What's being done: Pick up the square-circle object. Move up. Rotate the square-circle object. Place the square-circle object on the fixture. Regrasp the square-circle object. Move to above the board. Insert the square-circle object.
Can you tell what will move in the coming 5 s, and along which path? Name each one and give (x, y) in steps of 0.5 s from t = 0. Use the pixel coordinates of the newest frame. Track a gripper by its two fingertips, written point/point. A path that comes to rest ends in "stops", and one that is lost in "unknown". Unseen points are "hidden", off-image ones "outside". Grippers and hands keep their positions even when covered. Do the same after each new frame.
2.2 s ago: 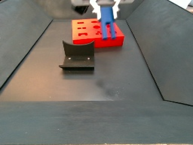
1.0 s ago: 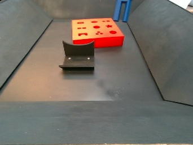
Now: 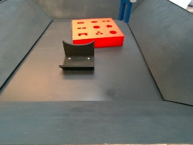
blue two-pronged square-circle peg: (126, 5) (126, 5) (126, 5) (126, 5) (126, 5) (126, 5) (126, 5) (125, 5) (125, 18) (122, 35) (120, 45)
gripper: outside/(131, 1) outside/(129, 1) outside/(127, 1) outside/(125, 1) outside/(123, 0) outside/(121, 0) outside (133, 1)/(120, 0) (130, 18)/(118, 18) (126, 34)/(116, 34) (124, 47)/(115, 47)

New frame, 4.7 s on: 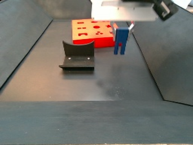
blue two-pronged square-circle peg: (121, 40) (120, 49) stops
gripper: (125, 40)/(115, 40) (129, 48)/(108, 48) (132, 35)/(109, 35) (134, 28)/(111, 29) (131, 26)/(113, 31) (128, 25)/(116, 32) (124, 24)/(120, 33) (120, 24)/(125, 34) (117, 24)/(129, 33) (114, 25)/(132, 32) (111, 26)/(134, 31)

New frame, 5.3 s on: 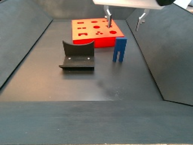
blue two-pronged square-circle peg: (120, 49) (120, 49) (121, 46) (123, 41) (125, 37) (130, 20) (136, 6) (139, 0) hidden hidden hidden
gripper: (111, 27)/(135, 30) (111, 29)/(134, 29) (110, 40)/(132, 40) (115, 48)/(125, 48) (119, 37)/(129, 38) (123, 21)/(135, 21) outside outside outside outside outside

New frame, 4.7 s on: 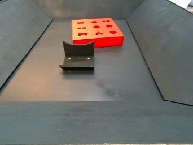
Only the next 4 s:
blue two-pronged square-circle peg: hidden hidden hidden hidden hidden (106, 1) (107, 6) (107, 9) (106, 12)
gripper: outside outside outside outside outside outside (102, 7)/(109, 6) (103, 9)/(109, 8) (103, 11)/(109, 10)

